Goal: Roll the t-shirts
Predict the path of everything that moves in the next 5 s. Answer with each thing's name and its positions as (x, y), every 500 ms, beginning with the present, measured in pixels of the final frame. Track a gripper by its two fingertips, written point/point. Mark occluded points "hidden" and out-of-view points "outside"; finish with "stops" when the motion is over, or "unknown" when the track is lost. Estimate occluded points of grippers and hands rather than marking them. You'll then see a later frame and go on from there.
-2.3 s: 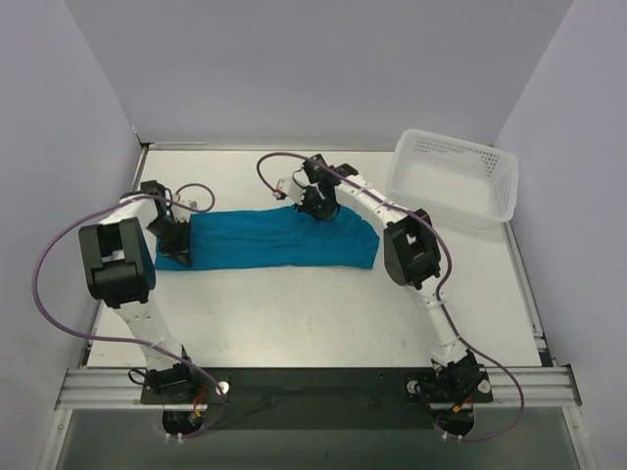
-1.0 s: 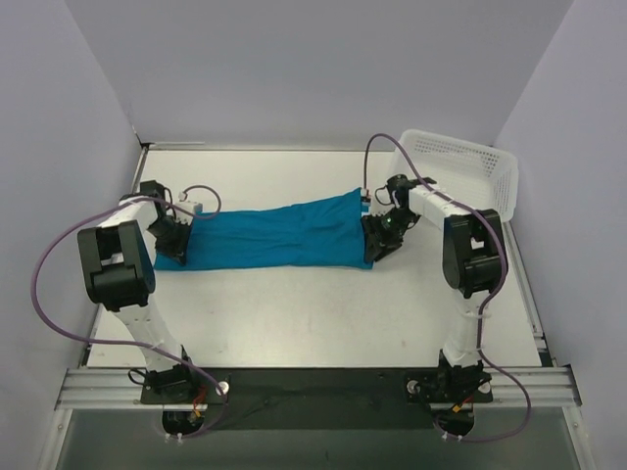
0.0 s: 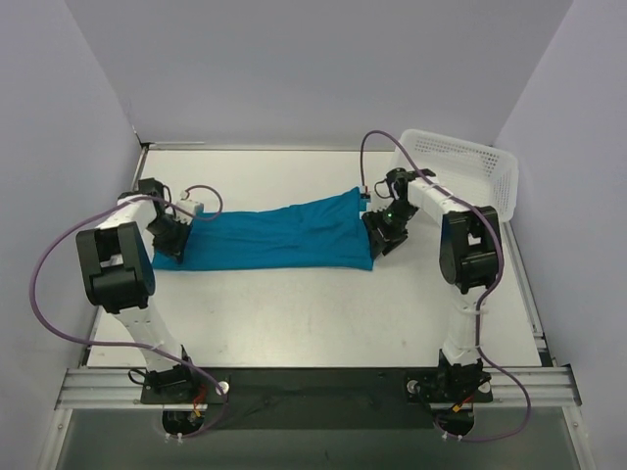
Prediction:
teal t-shirt: (272, 237) (272, 237) (271, 239) (266, 250) (262, 251) (259, 248) (258, 248) (259, 249) (272, 252) (289, 254) (293, 254)
robot's left gripper: (180, 261)/(182, 261) (175, 261)/(179, 269) (178, 262)/(179, 268) (177, 283)/(178, 286) (178, 298)/(179, 303) (186, 303)/(186, 303) (240, 310)/(240, 310) (243, 296)/(243, 296) (255, 310)/(255, 310) (302, 308)/(302, 308) (332, 249)/(336, 260)
robot's right gripper: (373, 257)/(383, 254) (360, 246)/(371, 242) (357, 248)/(367, 243) (342, 221)/(344, 219) (334, 232)/(335, 230) (326, 218)/(326, 216) (312, 188)/(314, 183) (335, 177)/(336, 175) (326, 188)/(327, 186) (323, 172)/(324, 170) (351, 158)/(366, 147)

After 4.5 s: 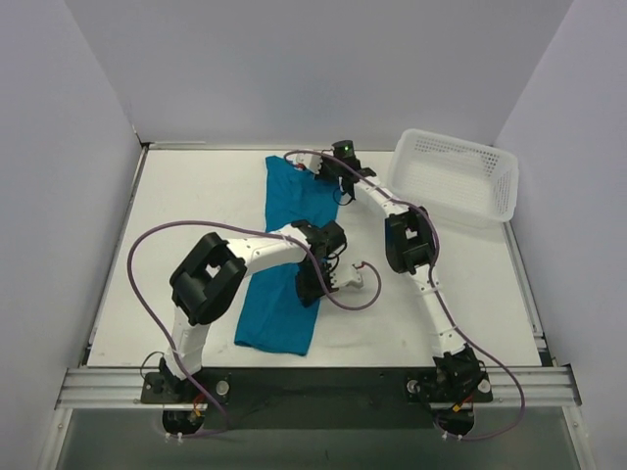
teal t-shirt: (291, 255) (293, 254) (296, 253) (296, 253) (296, 253) (296, 253) (296, 253) (299, 256) (304, 262) stops
robot's left gripper: (308, 306)/(308, 306) (325, 230)/(333, 245) (249, 273)/(264, 270) (232, 320)/(248, 313) (232, 326)/(249, 319) (242, 336)/(260, 328) (240, 336)/(258, 328) (238, 332)/(256, 323) (256, 351)/(272, 342) (262, 360)/(276, 354) (269, 360)/(276, 356)
robot's right gripper: (324, 170)/(325, 168) (354, 151)/(373, 139) (339, 265)/(362, 267) (314, 339)/(333, 347) (300, 348)/(311, 353) (330, 356)/(332, 357) (307, 348)/(319, 354) (307, 345)/(310, 346) (335, 356)/(337, 357) (334, 347)/(336, 348) (335, 347)/(337, 349)

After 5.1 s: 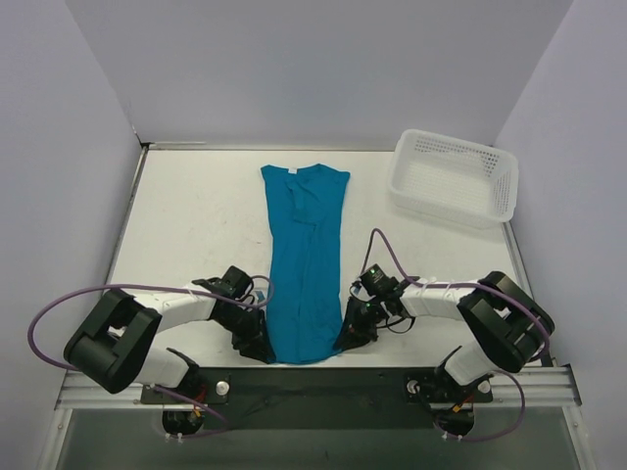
teal t-shirt: (305, 263) (308, 262) (309, 253) (309, 246) stops
robot's left gripper: (269, 360)/(275, 357) (272, 351)/(272, 351) (279, 333)/(279, 333) (274, 318)/(274, 318) (277, 312)/(277, 312) (264, 302)/(274, 299) (286, 300)/(286, 300) (285, 313)/(285, 313) (287, 291)/(287, 291) (279, 291)/(279, 291) (274, 311)/(274, 311)
robot's right gripper: (335, 348)/(338, 349) (344, 353)/(346, 354) (345, 332)/(347, 333) (345, 312)/(347, 314) (344, 313)/(346, 314) (346, 298)/(357, 301) (342, 312)/(343, 310) (339, 317)/(340, 315) (338, 300)/(339, 298) (338, 320)/(339, 318) (342, 329)/(343, 327)

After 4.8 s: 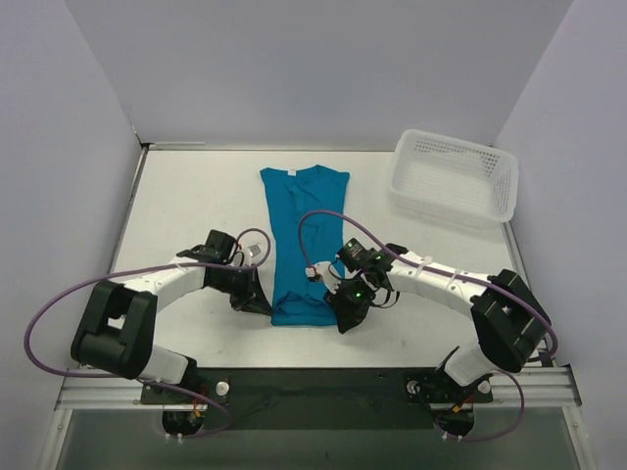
robot's left gripper: (273, 311)/(273, 311) (279, 299)/(279, 299) (276, 288)/(282, 286) (274, 280)/(282, 284) (257, 263)/(268, 267) (252, 263)/(263, 268) (256, 272)/(265, 293) (293, 317)/(291, 344) (302, 310)/(301, 329) (302, 319)/(302, 320) (300, 314)/(300, 314)
robot's right gripper: (341, 330)/(341, 329) (344, 307)/(345, 306) (346, 296)/(352, 290) (342, 334)/(341, 310) (325, 329)/(320, 307) (325, 321)/(321, 303) (336, 306)/(336, 302) (338, 312)/(338, 309) (340, 313)/(340, 309) (341, 317)/(341, 314) (340, 312)/(341, 309)

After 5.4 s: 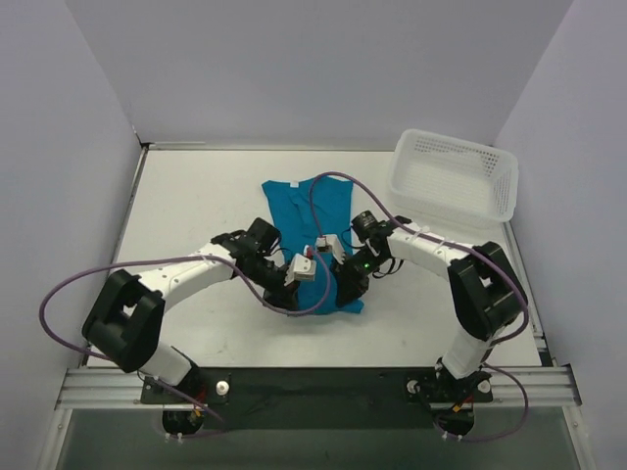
teal t-shirt: (316, 245) (315, 242) (315, 242) (313, 242) (312, 242) (312, 242) (311, 240) (311, 236) stops
robot's left gripper: (299, 309)/(298, 310) (296, 292)/(296, 292) (295, 292)/(295, 292) (290, 290)/(290, 291) (289, 293)/(288, 293) (287, 293)/(287, 294) (284, 294)/(284, 294) (282, 287)/(282, 287) (265, 261)/(268, 267) (281, 281)/(283, 306) (295, 269)/(295, 289)
robot's right gripper: (337, 305)/(338, 303) (339, 302)/(339, 301) (336, 295)/(336, 295) (334, 289)/(335, 289) (338, 284)/(339, 287) (339, 293)/(345, 295) (336, 294)/(337, 294) (335, 288)/(336, 289) stops

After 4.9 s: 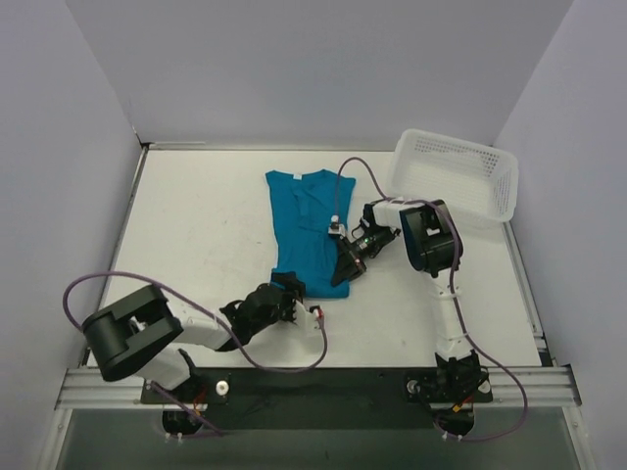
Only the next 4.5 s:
robot's left gripper: (295, 272)/(295, 293) (294, 277)/(294, 282) (294, 278)/(294, 280) (296, 283)/(296, 286) (294, 285)/(294, 287) (295, 284)/(295, 286) (294, 282)/(294, 283) (298, 280)/(298, 282) (298, 281)/(297, 282) (291, 289)/(290, 290)
robot's right gripper: (332, 286)/(333, 286) (333, 284)/(335, 286) (342, 270)/(351, 272) (348, 279)/(360, 250) (336, 299)/(341, 267) (327, 302)/(328, 270) (325, 287)/(326, 283) (327, 296)/(327, 293) (328, 292)/(329, 290) (324, 297)/(325, 295)

